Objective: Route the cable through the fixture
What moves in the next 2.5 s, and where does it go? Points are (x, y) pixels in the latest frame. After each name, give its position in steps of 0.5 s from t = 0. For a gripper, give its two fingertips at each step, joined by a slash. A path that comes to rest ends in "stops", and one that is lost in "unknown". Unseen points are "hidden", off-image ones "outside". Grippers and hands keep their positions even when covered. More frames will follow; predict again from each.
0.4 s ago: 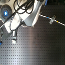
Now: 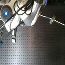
white cable with colored markers: (34, 19) (34, 19) (34, 19) (33, 18) (33, 18) (33, 17)
robot's right gripper: (20, 23)/(20, 22) (19, 22)/(20, 22) (20, 20)/(20, 20) (20, 17)/(20, 17) (18, 16)/(19, 16) (18, 15)/(18, 15)

